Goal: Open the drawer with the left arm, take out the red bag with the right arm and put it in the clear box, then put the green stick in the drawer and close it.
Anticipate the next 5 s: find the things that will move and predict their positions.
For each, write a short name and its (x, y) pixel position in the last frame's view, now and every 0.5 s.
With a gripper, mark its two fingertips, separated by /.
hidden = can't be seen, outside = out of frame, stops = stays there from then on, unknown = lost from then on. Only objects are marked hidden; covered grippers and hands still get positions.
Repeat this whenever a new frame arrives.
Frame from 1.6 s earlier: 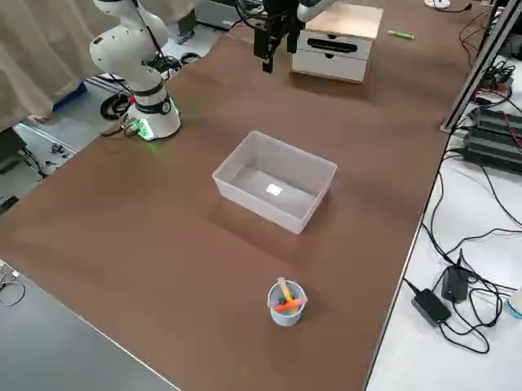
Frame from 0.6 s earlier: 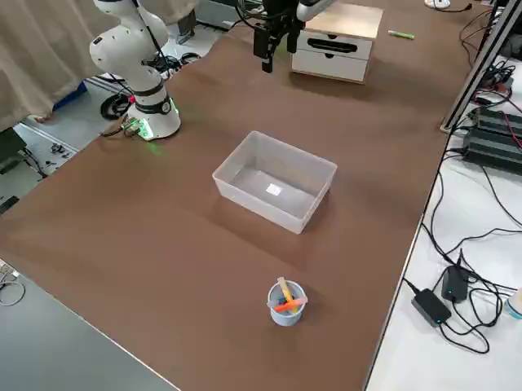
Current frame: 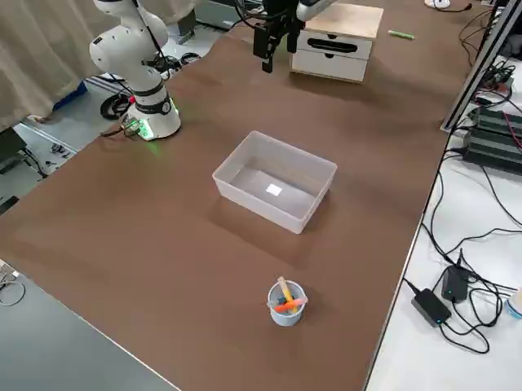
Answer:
white drawer with black handle: (335, 41) (335, 41) (335, 41) (335, 41) (335, 41) (334, 43) (332, 47) (330, 51) (328, 55) stops
robot's left gripper: outside (344, 22)/(346, 13) (337, 47)/(340, 36) (328, 52)/(333, 39) (324, 58)/(329, 43) (326, 59)/(329, 51) (324, 61)/(325, 60) (322, 65)/(322, 64) (324, 66)/(324, 65) (324, 72)/(326, 69) (326, 64)/(330, 58)

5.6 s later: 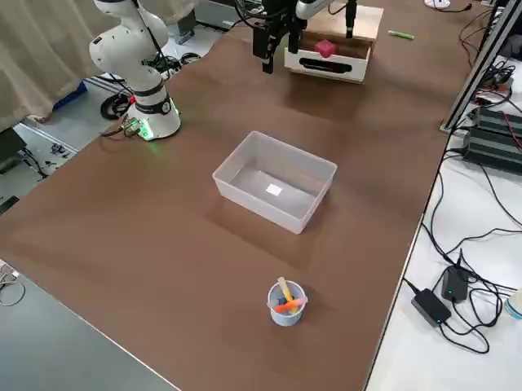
robot's left gripper: (349, 34)/(350, 26) (374, 19)/(374, 8) (392, 14)/(394, 4) (396, 12)/(400, 5) (402, 24)/(406, 16) (404, 34)/(407, 27) (404, 34)/(405, 32) (408, 27)/(409, 26) outside outside outside
robot's right gripper: (269, 71)/(292, 53) (269, 71)/(292, 53) (269, 71)/(292, 53) (299, 78)/(314, 60) (321, 63)/(341, 54) (314, 38)/(339, 38) (305, 20)/(328, 24) (314, 31)/(335, 37) (324, 38)/(342, 47) (321, 37)/(339, 46) (317, 41)/(334, 50)

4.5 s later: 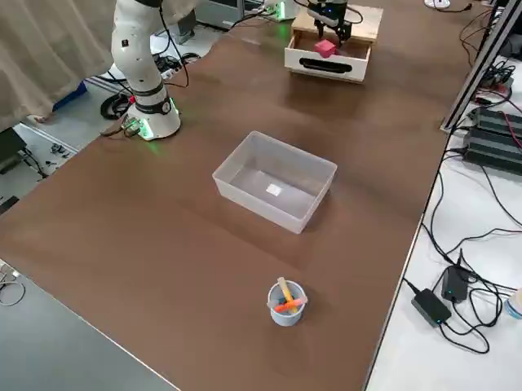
red cube-shaped bag: (325, 48) (325, 48) (324, 47) (324, 46) (323, 45) (315, 75) (308, 105) (301, 135) (299, 162) (296, 183) (291, 179)
robot's left gripper: outside outside outside outside outside (370, 10)/(370, 9) (345, 34)/(346, 32) (339, 38)/(342, 33) (369, 6)/outside outside outside
robot's right gripper: (321, 37)/(339, 46) (317, 41)/(334, 50) (313, 43)/(330, 52) (317, 48)/(329, 53) (318, 45)/(330, 50) (318, 36)/(332, 40) (313, 83)/(329, 83) (289, 136)/(303, 130) (288, 176)/(297, 164) (301, 170)/(314, 151) (316, 106)/(333, 95)

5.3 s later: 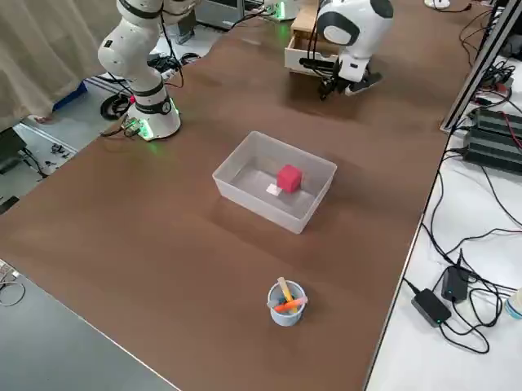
white drawer with black handle: (328, 56) (328, 56) (328, 56) (329, 56) (331, 51) (333, 45) (335, 41) stops
robot's right gripper: (323, 97)/(340, 89) (323, 95)/(324, 95) (324, 90)/(324, 90) (321, 86)/(321, 86) (325, 76)/(325, 76) (326, 71)/(326, 71) (323, 65)/(323, 65) (323, 65)/(323, 65) stops

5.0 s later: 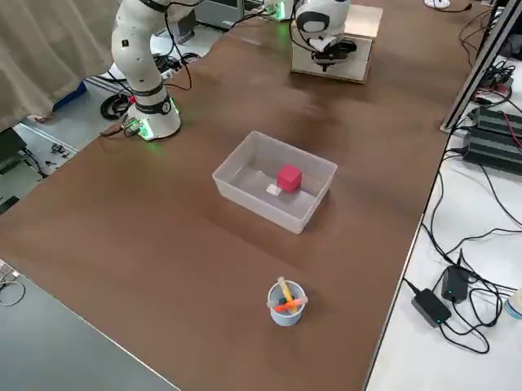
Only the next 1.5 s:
robot's right gripper: (324, 69)/(325, 69) (331, 75)/(332, 75) (328, 101)/(332, 99) (318, 110)/(335, 94)

